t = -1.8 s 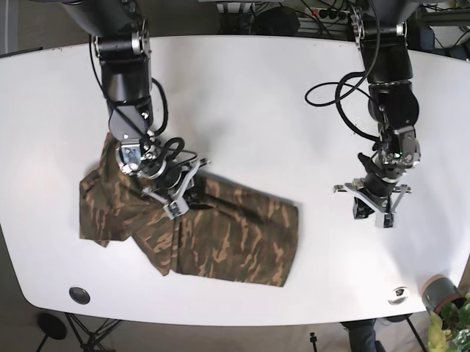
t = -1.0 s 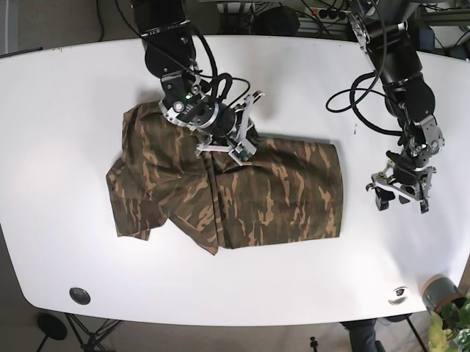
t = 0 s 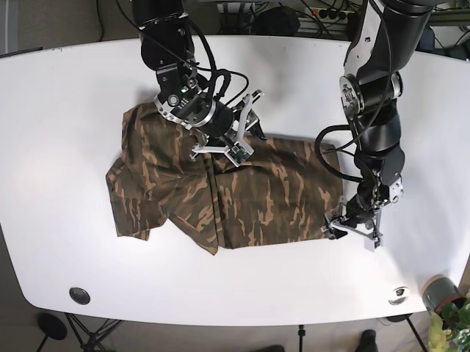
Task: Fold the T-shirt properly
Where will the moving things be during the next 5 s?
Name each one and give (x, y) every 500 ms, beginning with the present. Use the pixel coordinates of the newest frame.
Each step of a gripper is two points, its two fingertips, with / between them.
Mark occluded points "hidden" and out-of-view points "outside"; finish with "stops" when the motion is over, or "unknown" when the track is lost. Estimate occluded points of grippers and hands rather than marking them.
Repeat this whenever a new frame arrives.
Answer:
camouflage T-shirt: (223, 183) (223, 183) (223, 183) (231, 183) (238, 183) (241, 183) (241, 183) (241, 183) (241, 183) (244, 204) (246, 245)
robot's left gripper: (348, 232)/(331, 239) (336, 230)/(319, 236) (329, 230)/(329, 230) (349, 221)/(348, 221) (352, 219)/(351, 220) (351, 219)/(351, 220) (351, 219)/(351, 220) (349, 220)/(349, 220) (349, 220)/(349, 220) (360, 236)/(360, 236) (377, 293)/(376, 293)
robot's right gripper: (261, 142)/(246, 154) (248, 149)/(233, 160) (187, 194)/(170, 200) (133, 228)/(106, 228) (183, 214)/(159, 216) (196, 231)/(173, 229) (195, 231)/(172, 225) (190, 229)/(177, 225) (181, 219)/(179, 219) (145, 240)/(143, 240) (105, 300)/(103, 300)

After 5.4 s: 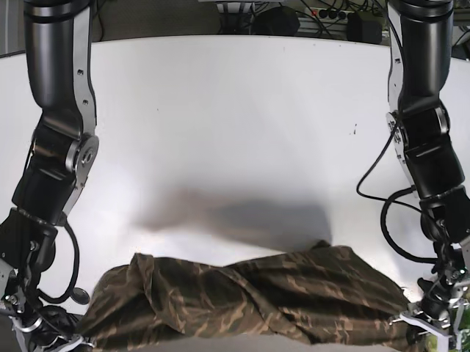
camouflage T-shirt: (246, 301) (253, 323) (255, 277) (257, 231) (258, 194) (258, 175) (257, 167) (268, 148) stops
robot's left gripper: (417, 345)/(416, 345) (460, 351)/(459, 351) (443, 305)/(442, 305) (436, 254)/(435, 255) (428, 207)/(427, 207) (420, 161)/(420, 161) (417, 140)/(416, 140) (423, 116)/(423, 116) (436, 138)/(417, 134) (442, 190)/(422, 189) (410, 215)/(393, 217)
robot's right gripper: outside outside (71, 292)/(70, 292) (76, 239)/(75, 238) (86, 189)/(85, 189) (88, 157)/(87, 157) (91, 157)/(90, 156) (96, 158)/(94, 158) (96, 152)/(95, 151) stops

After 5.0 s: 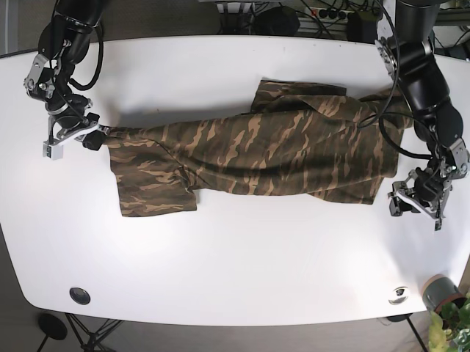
camouflage T-shirt: (268, 147) (268, 147) (268, 147) (268, 147) (268, 147) (268, 147) (268, 147) (270, 150) (265, 191) (259, 232) (253, 273)
robot's left gripper: (410, 215)/(393, 217) (380, 204)/(363, 205) (362, 202)/(345, 200) (367, 194)/(351, 192) (369, 189)/(353, 184) (356, 192)/(340, 187) (350, 187)/(349, 186) (365, 198)/(363, 198) (382, 261)/(380, 261) (411, 322)/(409, 322) outside
robot's right gripper: (97, 149)/(96, 148) (100, 155)/(99, 155) (100, 156)/(98, 155) (99, 159)/(98, 158) (102, 158)/(101, 158) (102, 158)/(101, 158) (102, 158)/(101, 158) (95, 181)/(93, 181) (79, 231)/(77, 231) (61, 294)/(60, 294) outside

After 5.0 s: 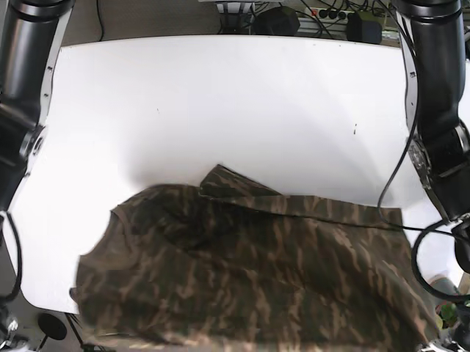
camouflage T-shirt: (253, 273) (356, 253) (369, 246) (365, 240) (365, 237) (367, 234) (369, 231) (369, 231) (367, 229) (357, 226) (315, 211)
robot's left gripper: outside outside (469, 323)/(468, 323) (468, 231)/(466, 231) (463, 164)/(448, 164) (453, 194)/(429, 192) (398, 240)/(375, 238) (370, 235)/(348, 237) (363, 224)/(341, 222) (342, 216)/(340, 216) (282, 186)/(280, 185)
robot's right gripper: outside outside (75, 335)/(73, 335) (105, 298)/(103, 297) (137, 262)/(135, 261) (146, 253)/(144, 253) (143, 253)/(142, 252) (137, 249)/(135, 249) (137, 246)/(136, 246) (138, 247)/(137, 247) (116, 240)/(115, 239)

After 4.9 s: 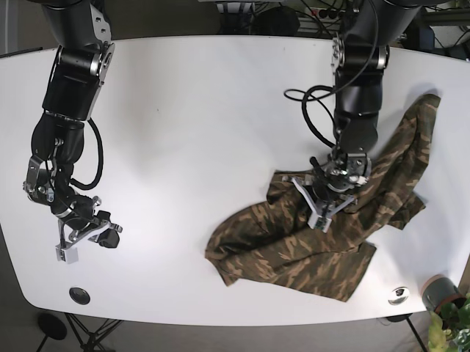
camouflage T-shirt: (329, 219) (257, 181) (250, 164) (244, 148) stops
robot's left gripper: (300, 193)/(298, 192) (237, 145)/(235, 143) (233, 119)/(230, 116) (247, 145)/(233, 130) (275, 165)/(259, 152) (361, 181)/(342, 175) (419, 177)/(395, 177) (440, 129)/(418, 138) (428, 116)/(410, 126) (406, 126)/(387, 131) (413, 114)/(393, 118)
robot's right gripper: (116, 243)/(115, 243) (125, 229)/(110, 226) (128, 204)/(113, 200) (133, 178)/(118, 174) (153, 166)/(140, 161) (178, 161)/(163, 158) (171, 160)/(169, 159) stops

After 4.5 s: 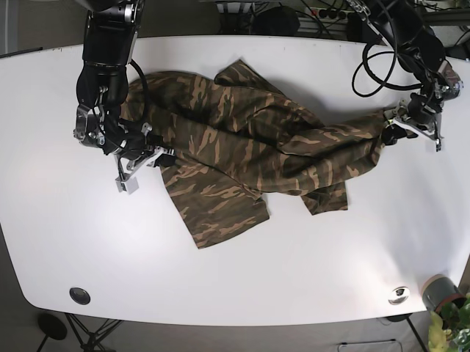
camouflage T-shirt: (245, 147) (245, 147) (245, 147) (240, 149) (231, 153) (221, 177) (221, 229) (236, 290) (261, 326) (250, 282) (247, 236)
robot's left gripper: (406, 126)/(387, 131) (413, 114)/(393, 118) (410, 115)/(390, 118) (397, 125)/(397, 125) (405, 186)/(404, 186) (392, 257)/(391, 257) (404, 326)/(403, 326) outside outside (429, 321)/(428, 321) (404, 240)/(403, 240)
robot's right gripper: (171, 162)/(169, 162) (171, 162)/(169, 162) (171, 162)/(169, 162) (169, 172)/(167, 172) (142, 197)/(140, 196) (116, 258)/(114, 258) (95, 326)/(93, 326) outside outside (85, 310)/(83, 310) (104, 232)/(102, 232)

